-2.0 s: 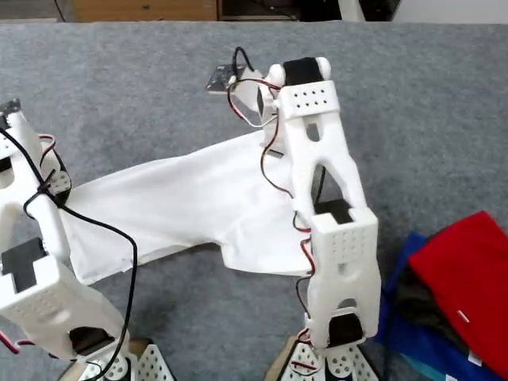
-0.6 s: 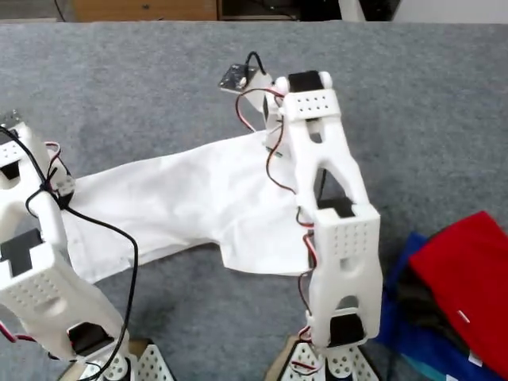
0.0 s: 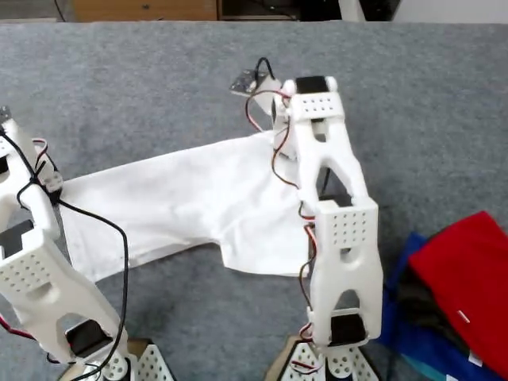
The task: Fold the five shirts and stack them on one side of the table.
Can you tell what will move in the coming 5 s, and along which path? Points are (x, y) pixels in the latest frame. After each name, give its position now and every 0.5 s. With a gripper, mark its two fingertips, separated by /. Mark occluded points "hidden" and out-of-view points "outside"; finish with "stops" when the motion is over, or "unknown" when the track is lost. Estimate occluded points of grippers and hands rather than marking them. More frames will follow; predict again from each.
left gripper: (58, 198)/(44, 206) (43, 198)/(27, 210) (44, 202)/(27, 220) stops
right gripper: (286, 154)/(295, 142) (301, 146)/(310, 133) (274, 233)/(281, 215) (268, 253)/(273, 238) (267, 256)/(271, 246) (267, 259)/(269, 253) (258, 215)/(260, 210) (247, 169)/(248, 164) (245, 160)/(247, 150) (245, 160)/(248, 143) (227, 168)/(230, 152)

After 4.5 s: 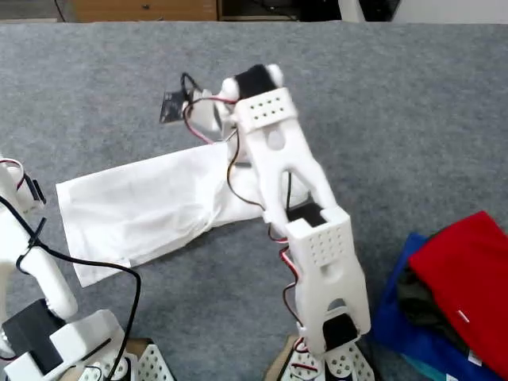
white shirt: (182, 201) (182, 201) (182, 201) (182, 201) (182, 201) (178, 202) (160, 207) (132, 212) (150, 207) (172, 203) (184, 201)
left gripper: (45, 203)/(28, 222) (46, 204)/(28, 223) (46, 205)/(28, 223) (71, 214)/(38, 244) (86, 242)/(52, 259) (87, 244)/(60, 257) (60, 249)/(49, 253) (18, 239)/(12, 243) (58, 192)/(53, 194) (137, 182)/(131, 181) (193, 178)/(186, 177)
right gripper: (245, 160)/(248, 143) (227, 168)/(230, 152) (209, 176)/(212, 162) (241, 146)/(246, 130) (248, 144)/(254, 129) (253, 140)/(258, 126) (270, 134)/(277, 120) (320, 117)/(331, 107) (361, 108)/(373, 101) (385, 106)/(397, 100) (389, 106)/(402, 100)

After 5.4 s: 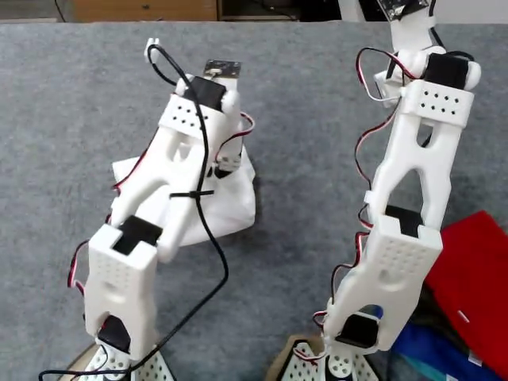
left gripper: (219, 177)/(213, 176) (235, 175)/(228, 175) (201, 170)/(190, 169) (166, 164)/(153, 164) (132, 159)/(116, 158) (126, 165)/(110, 164) (120, 171)/(103, 170) (96, 160)/(81, 159) (73, 148)/(59, 148) (75, 169)/(62, 169) (77, 183)/(64, 183)
right gripper: (389, 106)/(402, 100) (389, 106)/(402, 100) (349, 116)/(364, 107) (308, 126)/(325, 114) (268, 137)/(287, 121) (258, 177)/(275, 163) (247, 218)/(262, 206) (272, 205)/(290, 192) (297, 191)/(317, 179) (262, 196)/(287, 193) (238, 202)/(262, 205)

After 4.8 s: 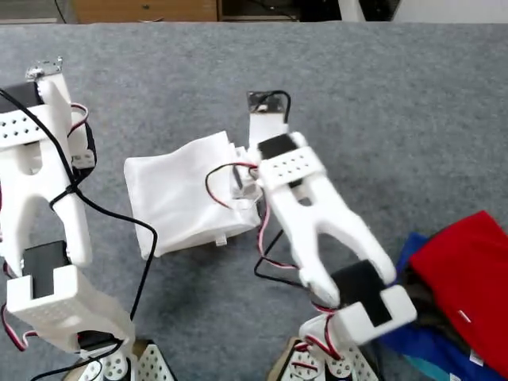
white shirt: (191, 197) (191, 196) (191, 195) (207, 191) (310, 178) (437, 212) (477, 253) (491, 275) (493, 282) (490, 281) (489, 281)
red shirt: (474, 286) (474, 286) (474, 286) (474, 286) (474, 286) (475, 290) (478, 301) (480, 310) stops
left gripper: (76, 183)/(63, 183) (77, 183)/(64, 183) (76, 183)/(63, 183) (65, 183)/(53, 183) (54, 187)/(43, 187) (54, 187)/(43, 187) (54, 187)/(43, 187) (56, 186)/(45, 186) (65, 180)/(54, 181) (77, 169)/(66, 171) (98, 224)/(89, 226)
right gripper: (240, 198)/(268, 201) (233, 207)/(253, 210) (229, 214)/(240, 217) (250, 207)/(256, 209) (348, 193)/(353, 195) (467, 237)/(471, 240) (498, 275)/(502, 279) outside outside outside (461, 237)/(470, 247)

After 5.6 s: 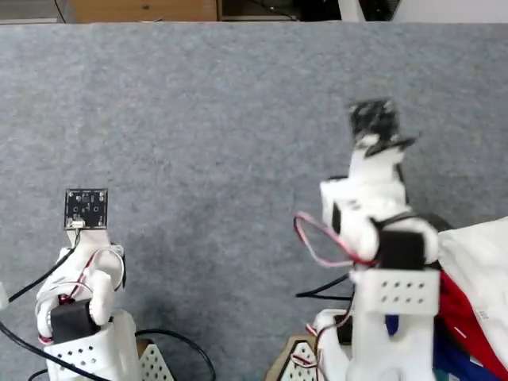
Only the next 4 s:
left gripper: (116, 284)/(108, 286) (119, 288)/(111, 289) (122, 291)/(114, 293) stops
right gripper: (343, 232)/(356, 235) (334, 251)/(347, 254) (325, 270)/(338, 274) (323, 274)/(336, 278) stops

